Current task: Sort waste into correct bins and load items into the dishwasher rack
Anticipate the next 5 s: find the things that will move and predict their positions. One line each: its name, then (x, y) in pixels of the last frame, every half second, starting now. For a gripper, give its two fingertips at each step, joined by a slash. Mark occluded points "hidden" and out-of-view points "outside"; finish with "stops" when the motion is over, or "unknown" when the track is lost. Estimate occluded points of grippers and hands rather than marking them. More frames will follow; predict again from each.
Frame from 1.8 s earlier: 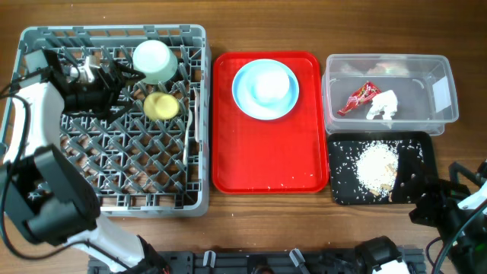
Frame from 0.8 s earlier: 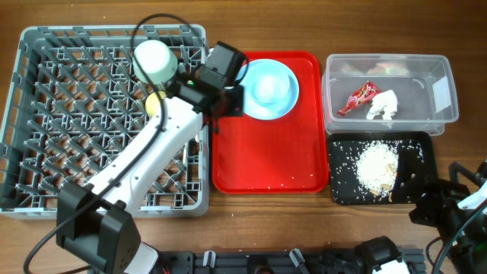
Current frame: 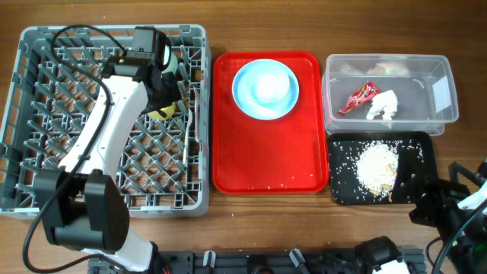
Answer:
light blue bowl: (269, 84) (269, 84) (269, 84) (269, 84) (269, 84) (200, 115) (161, 141) (160, 149) (151, 167) (146, 177) (145, 176)
robot's left gripper: (162, 99)/(162, 99) (136, 62)/(143, 59) (261, 61)/(276, 61) (278, 86)/(289, 87) (279, 94)/(279, 94) (240, 86)/(240, 86) (172, 133)/(172, 133) (157, 129)/(157, 129) (130, 164)/(126, 135) (97, 138)/(110, 115) (213, 84)/(234, 80)

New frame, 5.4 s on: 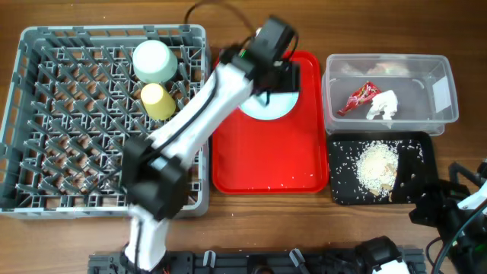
light blue plate: (266, 89) (266, 89) (261, 88) (259, 88) (265, 83) (248, 87) (248, 88) (249, 94) (250, 99) (238, 85) (217, 59)
robot's left gripper: (272, 84)/(298, 82) (297, 89)/(304, 90) (296, 98)/(300, 98) (289, 83)/(294, 84) (289, 96)/(291, 97) (273, 84)/(278, 85) (265, 97)/(265, 97) (260, 125)/(260, 125) (282, 99)/(299, 104) (278, 113)/(286, 115) (276, 90)/(276, 90)

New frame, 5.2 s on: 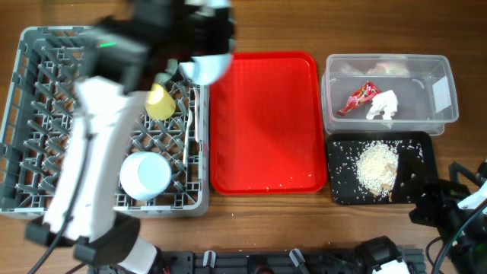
light blue plate: (207, 47) (198, 48) (188, 48) (186, 52) stops
robot's left gripper: (230, 30)/(230, 30) (182, 31)/(182, 31) (186, 33)/(186, 33) (179, 35)/(183, 31) (160, 24)/(180, 7) (89, 32)/(129, 7) (87, 33)/(128, 8) (86, 33)/(127, 8) (86, 33)/(127, 8) (86, 33)/(127, 8) (82, 35)/(124, 10)
robot's right gripper: (403, 152)/(451, 164) (403, 152)/(451, 164) (403, 152)/(451, 164) (403, 152)/(451, 164) (403, 152)/(451, 165) (403, 152)/(451, 164) (403, 150)/(452, 161) (366, 134)/(418, 128) (347, 141)/(389, 138) stops

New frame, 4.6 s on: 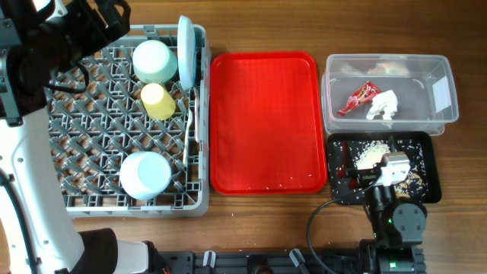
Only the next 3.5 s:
robot's left gripper: (86, 33)/(127, 8) (71, 42)/(117, 18) (111, 202)/(152, 193) (116, 137)/(156, 141) (129, 142)/(163, 141) (124, 145)/(165, 145) stops

